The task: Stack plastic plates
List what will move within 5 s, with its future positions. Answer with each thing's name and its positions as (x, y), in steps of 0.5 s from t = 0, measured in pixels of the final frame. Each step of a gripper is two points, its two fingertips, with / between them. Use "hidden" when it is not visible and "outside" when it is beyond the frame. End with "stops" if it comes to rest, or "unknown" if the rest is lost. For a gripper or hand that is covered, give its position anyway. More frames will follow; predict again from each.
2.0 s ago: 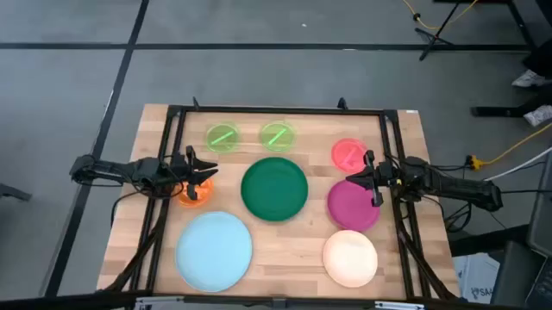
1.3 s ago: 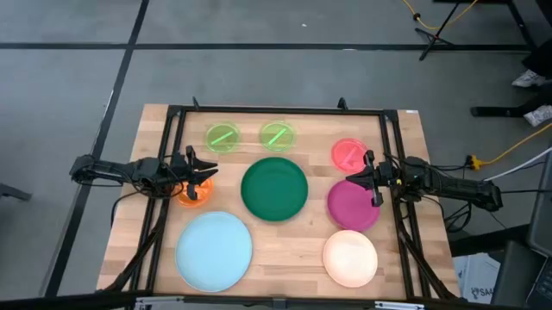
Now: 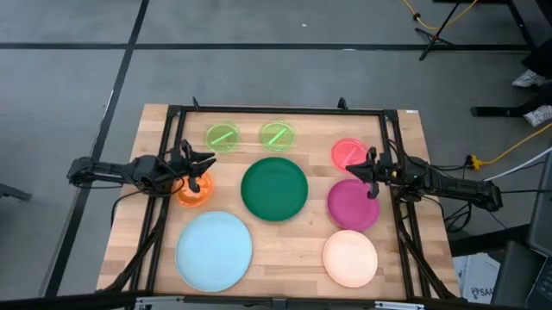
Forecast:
dark green plate: (274, 189) (274, 189) (274, 189) (274, 189) (274, 189) (272, 193) (268, 198) (265, 203) (250, 222) (234, 240) (216, 256)
robot's left gripper: (215, 155)/(217, 159) (226, 154)/(227, 159) (235, 151)/(239, 158) (240, 156)/(246, 162) (242, 172)/(248, 177) (247, 177)/(252, 182) (249, 176)/(251, 178) (250, 176)/(250, 176) (258, 172)/(259, 172) (248, 193)/(248, 193) (215, 220)/(215, 220)

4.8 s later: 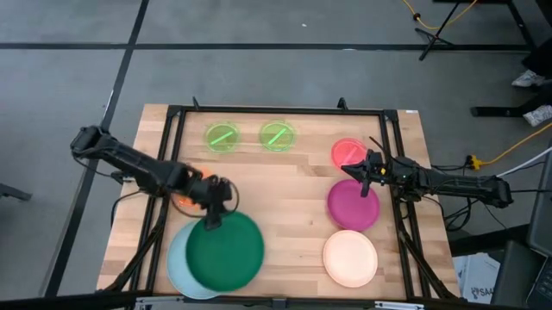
dark green plate: (225, 251) (203, 263) (204, 260) (205, 260) (205, 260) (205, 260) (205, 260) (205, 260) (206, 259) (207, 257) (210, 251)
robot's left gripper: (226, 212)/(226, 212) (206, 223)/(206, 224) (203, 220)/(203, 221) (203, 224)/(204, 230) (231, 226)/(231, 232) (246, 224)/(244, 237) (242, 254)/(240, 267) (229, 296)/outside outside (185, 299)/outside (190, 288)/(191, 301)
robot's right gripper: (342, 168)/(342, 168) (342, 168)/(342, 168) (342, 168)/(342, 168) (342, 168)/(342, 168) (342, 169)/(342, 169) (342, 169)/(342, 169) (343, 172)/(343, 172) (340, 183)/(340, 183) (340, 177)/(340, 177) stops

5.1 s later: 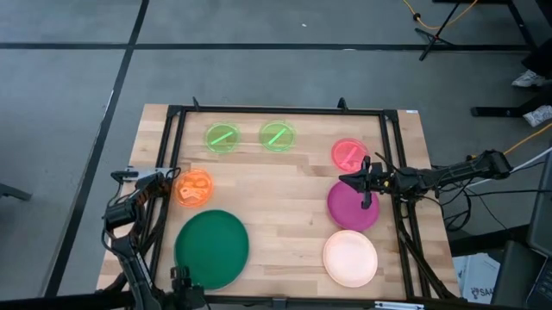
dark green plate: (211, 250) (221, 245) (229, 238) (233, 230) (240, 220) (252, 208) (265, 197) stops
light blue plate: (212, 251) (221, 245) (227, 240) (232, 233) (240, 223) (253, 210) (267, 199) stops
small orange plate: (193, 188) (193, 188) (193, 188) (193, 188) (194, 185) (196, 177) stops
robot's left gripper: (192, 286)/(192, 298) (196, 275)/(196, 284) (205, 266)/(204, 274) (206, 258)/(205, 266) (217, 253)/(217, 253) (237, 239)/(237, 240) (253, 226)/(253, 227) (249, 228)/(247, 234) (236, 227)/(236, 235) (249, 210)/(249, 219) (251, 187)/(251, 195)
robot's right gripper: (339, 178)/(339, 178) (339, 178)/(339, 178) (339, 178)/(339, 178) (339, 180)/(339, 180) (339, 180)/(339, 180) (339, 180)/(339, 180) (339, 182)/(339, 182) (339, 180)/(339, 180) (339, 183)/(339, 175) (341, 169)/(343, 162) (337, 181)/(340, 174)

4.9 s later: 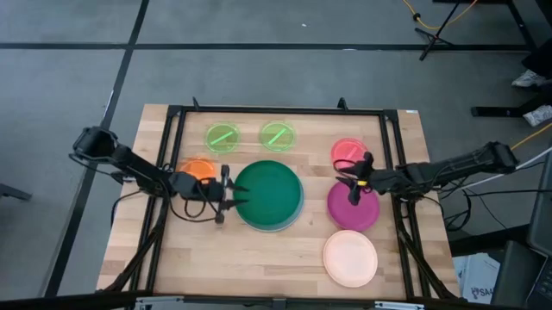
magenta plate: (354, 205) (354, 205) (354, 205) (354, 205) (354, 204) (354, 203) (353, 203) (352, 205) (347, 204) (335, 200) (328, 194)
robot's left gripper: (251, 192)/(250, 200) (254, 181)/(253, 189) (254, 182)/(253, 190) (257, 185)/(256, 193) stops
robot's right gripper: (337, 177)/(340, 171) (351, 181)/(355, 176) (360, 183)/(364, 178) (357, 186)/(361, 181) (357, 187)/(361, 183) (357, 189)/(361, 185) (359, 180)/(364, 175) (356, 187)/(360, 182) (357, 186)/(358, 185) (349, 181)/(349, 181) (344, 173)/(344, 173)

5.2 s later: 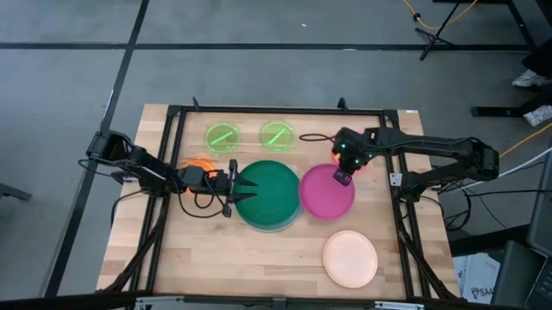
magenta plate: (326, 191) (308, 189) (290, 188) (272, 186) (269, 191) stops
robot's right gripper: (340, 171)/(340, 171) (322, 162)/(322, 162) (297, 162)/(297, 162) (285, 168)/(285, 167) (282, 172)/(282, 172) (285, 170)/(288, 165) (307, 185)/(309, 179) (332, 206)/(334, 199) (338, 214)/(340, 207) (343, 221)/(345, 214) (348, 228)/(349, 221)

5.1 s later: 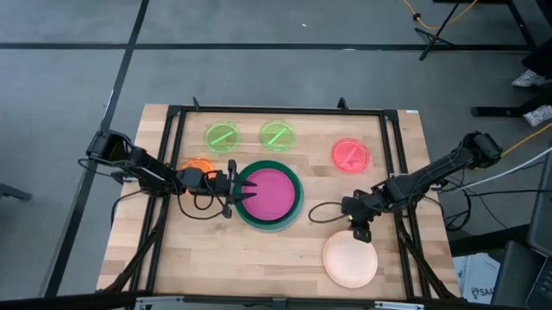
cream plate: (350, 258) (350, 258) (350, 258) (339, 255) (324, 250) (302, 226) (283, 203) (270, 194) stops
robot's right gripper: (348, 229)/(349, 221) (345, 235)/(345, 228) (344, 235)/(344, 229) (342, 231)/(342, 230) (331, 227)/(331, 227) (314, 201)/(314, 201) (297, 184)/(297, 184) (284, 175)/(284, 175) (281, 177)/(282, 176) (303, 166)/(306, 161) (333, 159)/(337, 154)

